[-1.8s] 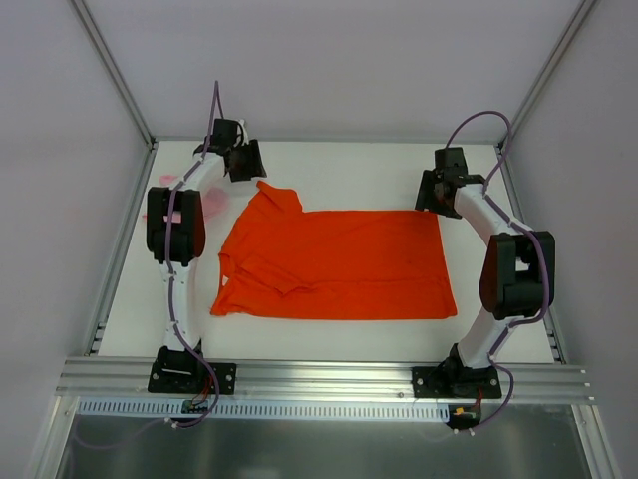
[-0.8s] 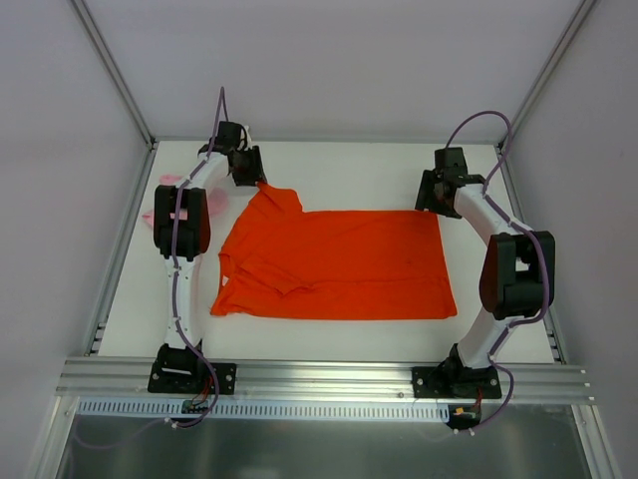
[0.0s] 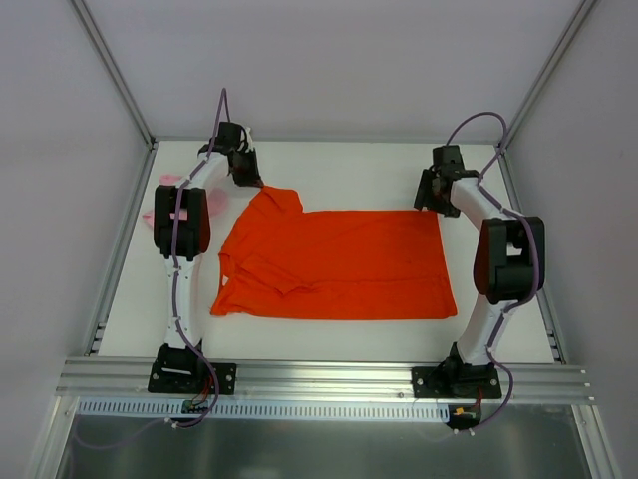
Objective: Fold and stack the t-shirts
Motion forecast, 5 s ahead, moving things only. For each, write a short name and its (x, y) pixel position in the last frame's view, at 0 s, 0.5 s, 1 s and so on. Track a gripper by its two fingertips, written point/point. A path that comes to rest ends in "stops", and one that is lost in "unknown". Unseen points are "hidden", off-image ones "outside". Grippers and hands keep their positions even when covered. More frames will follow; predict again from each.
orange t-shirt: (330, 261) (330, 261) (330, 261) (330, 261) (330, 261) (330, 261) (330, 261) (330, 262) (331, 266) (333, 271) (334, 276)
robot's left gripper: (262, 185)/(263, 185) (261, 188)/(262, 187) (263, 188)/(264, 188) (263, 188)/(264, 188) (263, 188)/(264, 188) (263, 188)/(264, 188) (261, 171)/(262, 171) (261, 191)/(263, 191) (254, 211)/(255, 211) (248, 219)/(249, 218) (245, 239)/(246, 239)
robot's right gripper: (423, 208)/(445, 214) (423, 208)/(442, 213) (424, 206)/(442, 212) (423, 208)/(439, 215) (430, 209)/(434, 211) (433, 210)/(433, 210) (437, 209)/(437, 209) (438, 215)/(438, 215) (441, 221)/(441, 221) (445, 221)/(445, 221) (444, 237)/(444, 237)

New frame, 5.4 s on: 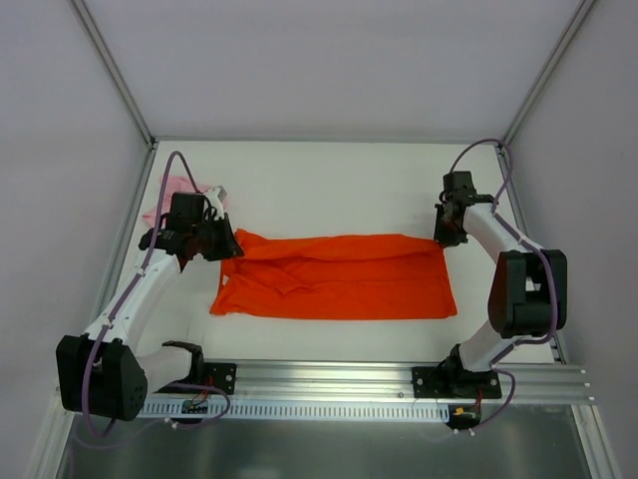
robot's left gripper: (241, 252)/(242, 252) (237, 252)/(238, 252) (236, 263)/(237, 262) (235, 264)/(236, 264) (233, 268)/(234, 268) (232, 272)/(234, 271) (230, 274)/(236, 272) (226, 273)/(239, 269) (231, 241)/(243, 237) (240, 217)/(245, 215) (236, 228)/(245, 226)
robot's right gripper: (443, 245)/(443, 245) (447, 246)/(447, 246) (447, 261)/(447, 261) (447, 262)/(447, 262) (447, 266)/(447, 266) (447, 273)/(447, 273) (443, 269)/(457, 271) (439, 251)/(468, 256) (415, 237)/(440, 237) (364, 246)/(379, 242) (338, 244)/(352, 240)

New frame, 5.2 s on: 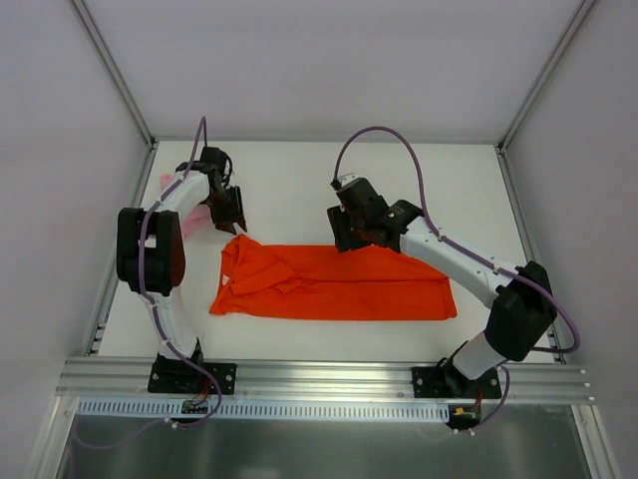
robot's left gripper: (236, 232)/(246, 229) (242, 238)/(243, 237) (238, 235)/(239, 235) (234, 246)/(235, 246) (233, 249)/(234, 248) (233, 251)/(234, 251) (232, 248)/(233, 248) (230, 253)/(231, 252) (226, 261)/(238, 257) (224, 243)/(237, 238) (233, 246)/(243, 242)
robot's right gripper: (338, 244)/(352, 240) (335, 246)/(349, 241) (305, 269)/(317, 262) (280, 263)/(290, 256) (278, 272)/(287, 265) (281, 271)/(281, 271) (287, 264)/(287, 264) (288, 283)/(288, 283) (290, 287)/(296, 282) (289, 261)/(301, 253) (323, 242)/(334, 237)

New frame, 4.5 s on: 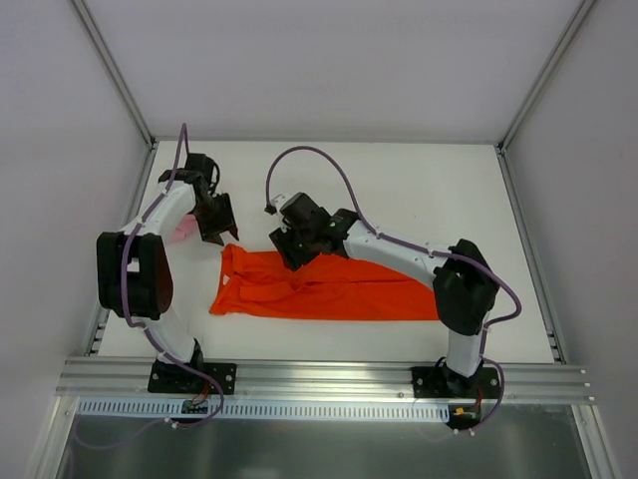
robot's left gripper: (224, 243)/(237, 238) (232, 247)/(243, 242) (241, 242)/(242, 242) (240, 238)/(241, 237) (241, 236)/(242, 236) (240, 236)/(241, 236) (239, 234)/(240, 234) (237, 226)/(238, 226) (229, 232)/(230, 231) (228, 233)/(229, 233) (222, 234)/(238, 225)
robot's right gripper: (287, 265)/(299, 256) (322, 243)/(333, 237) (368, 243)/(380, 241) (409, 240)/(420, 240) (435, 243)/(446, 245) (435, 250)/(445, 252) (441, 250)/(441, 250) (442, 249)/(442, 249) (443, 249)/(443, 249) (443, 249)/(443, 249) (434, 246)/(453, 249)

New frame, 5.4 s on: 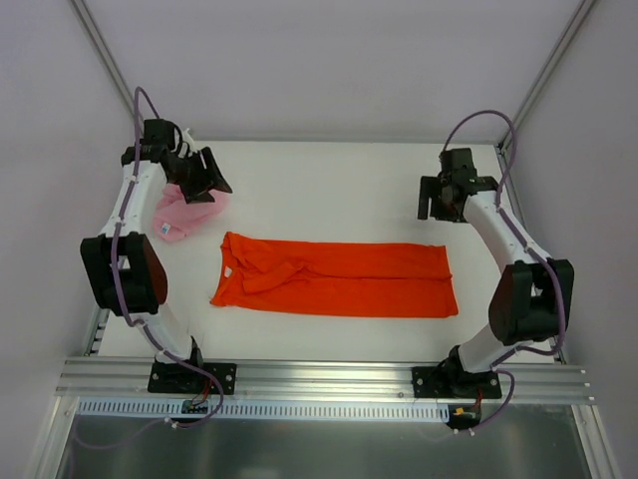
robot's left gripper: (215, 199)/(231, 191) (226, 264)/(243, 254) (233, 277)/(244, 272) (241, 275)/(250, 271) (241, 279)/(249, 275) (243, 280)/(247, 279) (244, 282)/(245, 282) (243, 283)/(245, 283) (240, 284)/(241, 283) (242, 287)/(243, 287) (234, 285)/(252, 278)
robot's right gripper: (423, 217)/(451, 219) (328, 235)/(341, 227) (292, 253)/(301, 243) (287, 252)/(296, 243) (285, 251)/(294, 241) (284, 259)/(292, 250) (283, 264)/(286, 261) (282, 271)/(286, 267) (282, 277)/(282, 277) (282, 286)/(288, 279) (286, 281)/(291, 276)

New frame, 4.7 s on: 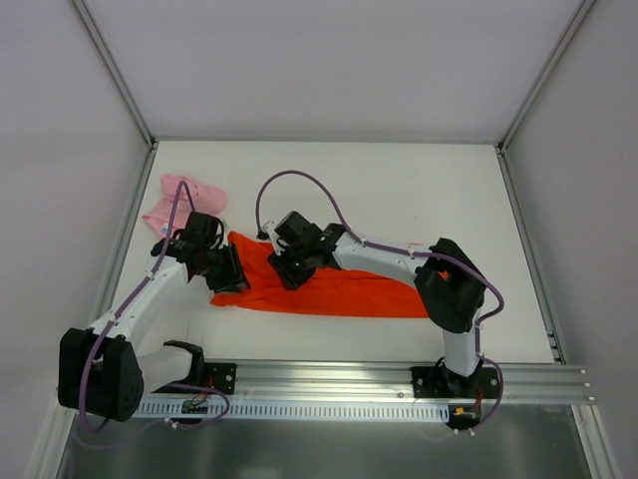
robot's left gripper: (241, 290)/(249, 286) (238, 265)/(250, 260) (253, 257)/(256, 256) (244, 258)/(246, 257) (245, 253)/(247, 253) (233, 238)/(245, 232) (227, 282)/(239, 275) (226, 289)/(236, 282) (226, 292)/(235, 286) stops
robot's right gripper: (286, 288)/(291, 282) (287, 272)/(289, 270) (275, 278)/(275, 278) (280, 288)/(280, 288) (286, 260)/(291, 258) (293, 247)/(299, 243) (285, 246)/(291, 242) (282, 256)/(287, 252) (285, 253)/(285, 253) (280, 242)/(281, 242) (278, 243)/(281, 240)

